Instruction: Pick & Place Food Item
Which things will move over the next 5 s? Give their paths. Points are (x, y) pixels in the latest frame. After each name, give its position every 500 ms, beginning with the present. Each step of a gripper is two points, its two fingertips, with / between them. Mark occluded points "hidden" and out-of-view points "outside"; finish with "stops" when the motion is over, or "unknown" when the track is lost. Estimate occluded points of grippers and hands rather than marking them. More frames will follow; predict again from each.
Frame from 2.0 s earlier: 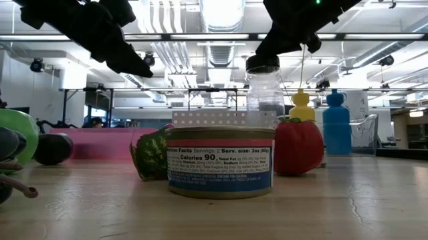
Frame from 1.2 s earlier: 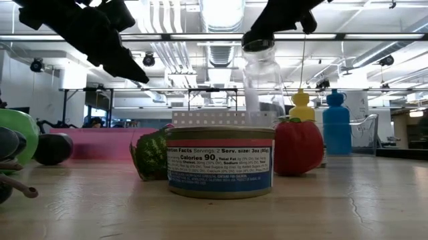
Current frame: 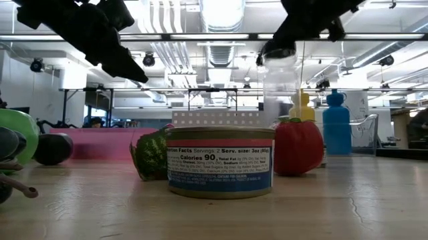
clear plastic bottle with black cap: (280, 87) (290, 65) (302, 47) (310, 62) (322, 73) (330, 77) (337, 84) (338, 85) (339, 88) (339, 100) (342, 106)
robot's right gripper: (274, 40)/(277, 41) (291, 13)/(294, 16) (303, 1)/(307, 2) (306, 21)/(310, 21) (316, 28)/(321, 28) (320, 32)/(325, 32) (330, 40)/(334, 39) (331, 42)/(336, 41) (332, 42)/(337, 42) (334, 56)/(339, 55) (332, 57)/(337, 56)

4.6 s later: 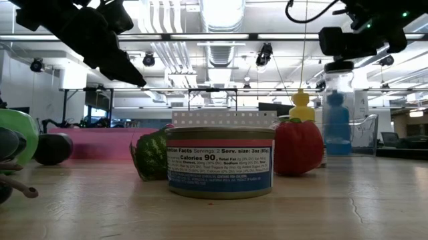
clear plastic bottle with black cap: (339, 103) (342, 107) (346, 110) (345, 112) (340, 113) (336, 114) stops
robot's right gripper: (334, 59)/(339, 58) (331, 56)/(336, 56) (338, 64)/(343, 63) (338, 71)/(344, 70) (336, 71)/(346, 70) (336, 69)/(348, 69) (339, 59)/(347, 60) (327, 46)/(328, 46) (316, 21)/(316, 21) (301, 19)/(301, 19) (289, 26)/(289, 26)

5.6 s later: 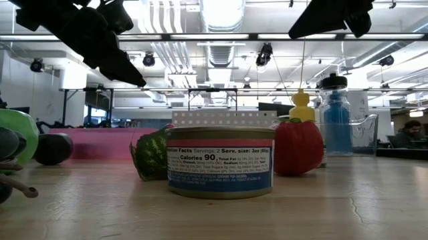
robot's right gripper: (288, 38)/(288, 38) (288, 39)/(288, 39) (288, 39)/(288, 39) (300, 66)/(300, 66) (338, 114)/(338, 114) (341, 135)/(341, 135) (330, 153)/(330, 153) (298, 155)/(298, 155) (264, 151)/(264, 151) (239, 124)/(239, 124) (225, 132)/(225, 132)

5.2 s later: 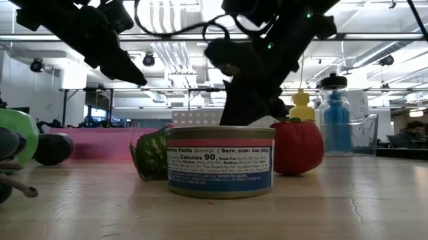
robot's left gripper: (145, 84)/(141, 77) (145, 84)/(140, 78) (145, 84)/(140, 77) (145, 84)/(141, 77) (144, 84)/(141, 77) (144, 84)/(141, 77) (144, 84)/(141, 77) (144, 84)/(141, 77) (144, 85)/(141, 77) (143, 86)/(140, 78) (138, 97)/(136, 88)
robot's right gripper: (220, 141)/(220, 141) (218, 149)/(218, 149) (221, 145)/(221, 145) (234, 120)/(234, 120) (264, 134)/(264, 134) (269, 144)/(269, 144) (257, 148)/(257, 148) (238, 149)/(238, 149) (203, 155)/(203, 155) (201, 135)/(201, 135) (224, 76)/(224, 76)

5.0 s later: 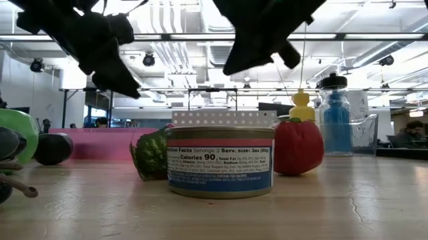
robot's left gripper: (138, 97)/(136, 88) (148, 115)/(150, 112) (152, 135)/(153, 135) (149, 140)/(149, 141) (150, 139)/(150, 139) (145, 143)/(145, 143) (136, 149)/(136, 149) (137, 149)/(137, 149) (135, 148)/(135, 148) (126, 144)/(126, 144) (122, 113)/(122, 113)

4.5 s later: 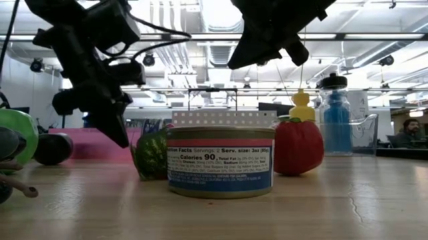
robot's left gripper: (126, 144)/(126, 144) (122, 113)/(122, 113) (131, 87)/(131, 86) (131, 88)/(131, 87) (131, 88)/(132, 87) (133, 87)/(134, 86) (141, 82)/(142, 82) (139, 83)/(140, 82) (142, 86)/(143, 84) (144, 94)/(145, 93) (145, 106)/(155, 103)
robot's right gripper: (229, 70)/(229, 70) (230, 70)/(230, 70) (230, 71)/(230, 71) (231, 72)/(231, 72) (258, 57)/(258, 57) (281, 9)/(281, 9) (283, 5)/(283, 5) outside stops

